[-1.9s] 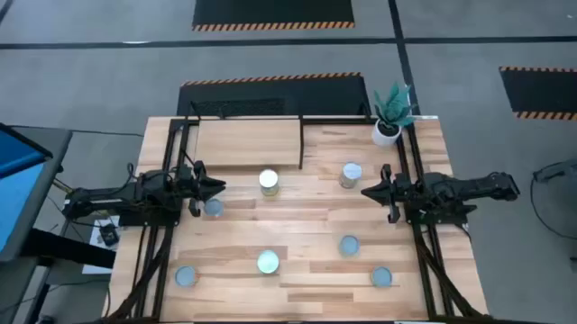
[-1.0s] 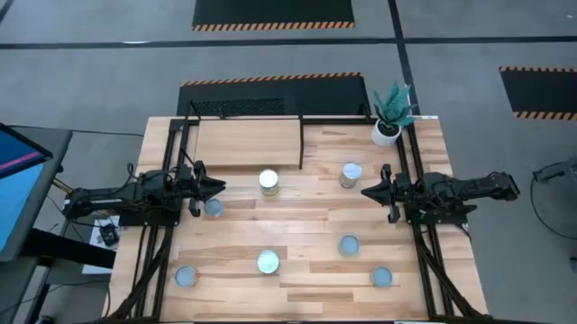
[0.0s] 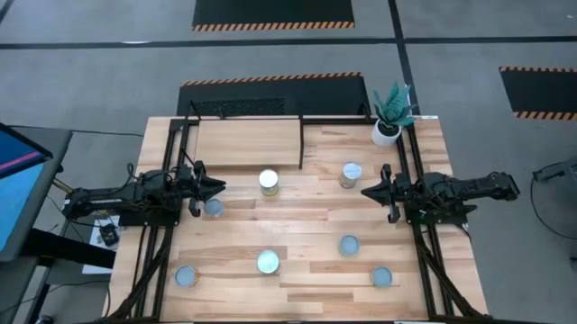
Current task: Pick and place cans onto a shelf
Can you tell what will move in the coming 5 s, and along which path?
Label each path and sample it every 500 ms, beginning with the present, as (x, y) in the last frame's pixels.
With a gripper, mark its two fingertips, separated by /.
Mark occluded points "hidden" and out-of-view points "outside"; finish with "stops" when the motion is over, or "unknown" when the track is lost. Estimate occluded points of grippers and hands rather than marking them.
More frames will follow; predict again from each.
robot's left gripper: (226, 184)/(226, 187) (226, 184)/(226, 187) (226, 184)/(226, 187) (226, 184)/(226, 187) (226, 184)/(226, 188) (226, 185)/(226, 189) (224, 175)/(224, 179) (219, 170)/(220, 174) stops
robot's right gripper: (361, 193)/(361, 191) (361, 193)/(361, 191) (361, 193)/(361, 191) (361, 193)/(361, 191) (361, 193)/(361, 191) (362, 193)/(361, 191) (363, 187)/(362, 185) (380, 175)/(379, 173) (364, 151)/(365, 149) (357, 148)/(358, 146) (355, 167)/(356, 165)

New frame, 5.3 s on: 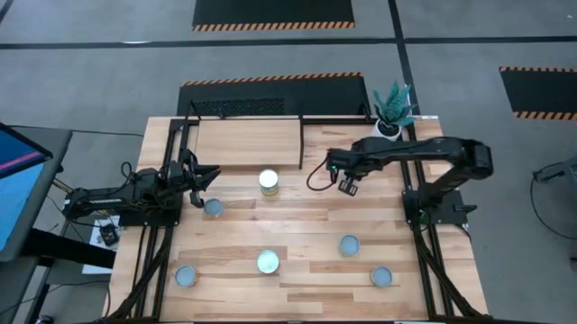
tall can with pale label: hidden hidden hidden hidden hidden hidden (284, 165) (252, 143) (252, 136) (272, 141) (277, 141)
robot's left gripper: (219, 167)/(220, 171) (220, 167)/(220, 171) (220, 167)/(220, 171) (220, 167)/(220, 171) (220, 167)/(220, 171) (223, 179)/(223, 183) (223, 201)/(221, 205) (221, 211)/(218, 215) (222, 211)/(220, 214) stops
robot's right gripper: (352, 171)/(353, 169) (350, 178)/(353, 169) (348, 183)/(353, 173) (348, 178)/(352, 172) (347, 175)/(347, 175) (329, 177)/(329, 177) (288, 164)/(288, 164) (262, 140)/(262, 140) (259, 139)/(259, 139) (275, 143)/(275, 143) (276, 145)/(276, 142)

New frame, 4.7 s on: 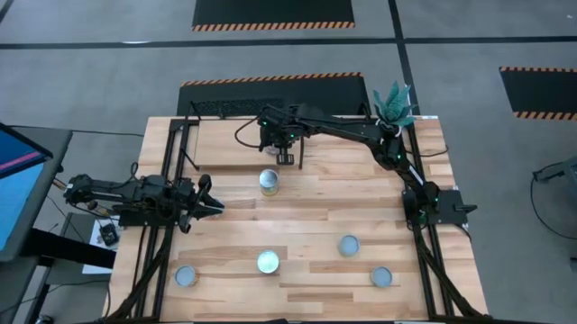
tall can with pale label: (275, 143) (278, 140) hidden (279, 140) (279, 140) (279, 140) (279, 140) (278, 140) (271, 140) (247, 141) (233, 141)
robot's left gripper: (223, 208)/(222, 212) (224, 209)/(222, 212) (226, 196)/(225, 200) (213, 173)/(213, 178) (233, 147)/(235, 152) (271, 134)/(271, 138) (284, 128)/(284, 132) (278, 132)/(278, 135) (270, 132)/(270, 135) (241, 135)/(241, 139) (222, 124)/(223, 128)
robot's right gripper: (276, 144)/(276, 144) (271, 143)/(271, 140) (278, 159)/(278, 157) (318, 189)/(318, 185) (338, 187)/(340, 184) (333, 198)/(334, 195) (332, 200)/(334, 198) stops

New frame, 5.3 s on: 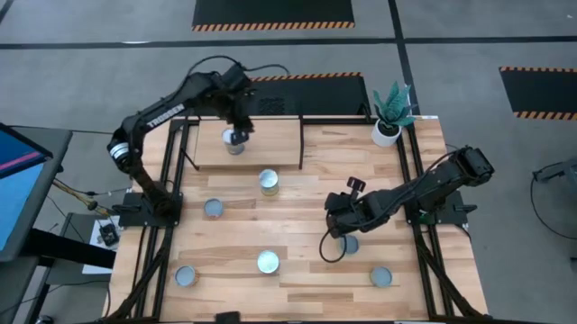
tall can with pale label: (233, 141) (233, 141) (230, 141) (220, 141) (212, 142) (212, 141) hidden hidden hidden hidden hidden
robot's left gripper: (255, 128)/(255, 132) (254, 139)/(253, 143) (243, 135)/(243, 138) (226, 134)/(226, 137) (221, 131)/(222, 134) (215, 149)/(216, 152) (217, 153)/(218, 156) (216, 149)/(217, 152) (213, 138)/(214, 142) (210, 133)/(211, 137) (248, 151)/(248, 155)

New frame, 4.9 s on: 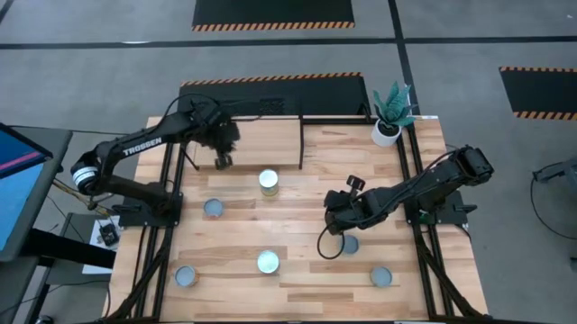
tall can with yellow-green label: (269, 183) (269, 183) (269, 183) (267, 183) (258, 184) (246, 182) (236, 169) (225, 153) (219, 146) stops
robot's left gripper: (236, 145)/(237, 149) (261, 158)/(261, 163) (266, 165)/(266, 172) (266, 168)/(266, 175) (255, 177)/(255, 178) (246, 176)/(246, 176) (233, 152)/(233, 152) (220, 137)/(220, 137) (214, 137)/(214, 137) (210, 134)/(210, 134) (208, 131)/(209, 134)
robot's right gripper: (331, 200)/(333, 198) (343, 201)/(344, 198) (343, 203)/(345, 200) (343, 205)/(344, 203) (342, 212)/(343, 209) stops

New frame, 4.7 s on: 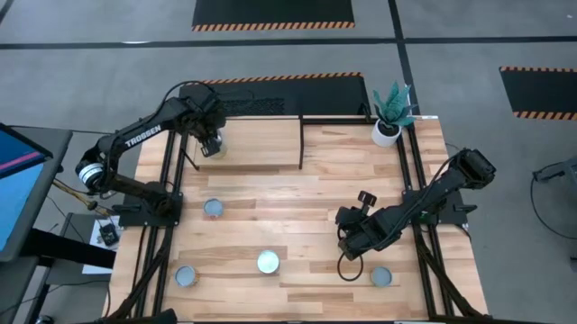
can with shiny silver lid: (268, 262) (268, 262) (268, 262) (268, 262) (268, 262) (268, 262) (268, 262) (268, 262) (268, 262) (267, 262) (263, 246)
robot's left gripper: (210, 134)/(210, 134) (209, 128)/(210, 131) (237, 140)/(238, 144) (223, 139)/(224, 143) (219, 137)/(220, 141) (237, 138)/(237, 142) (257, 194)/(257, 199) (269, 237)/(268, 242) (269, 246)/(268, 251) (267, 249)/(267, 254) (265, 241)/(265, 241)
robot's right gripper: (342, 216)/(344, 213) (342, 216)/(343, 213) (341, 217)/(342, 214) (341, 218)/(343, 215) (341, 218)/(343, 215) (341, 218)/(343, 215) (344, 223)/(345, 220) (357, 226)/(359, 224) (361, 229)/(363, 227) (362, 233)/(364, 230) (363, 238)/(365, 236)

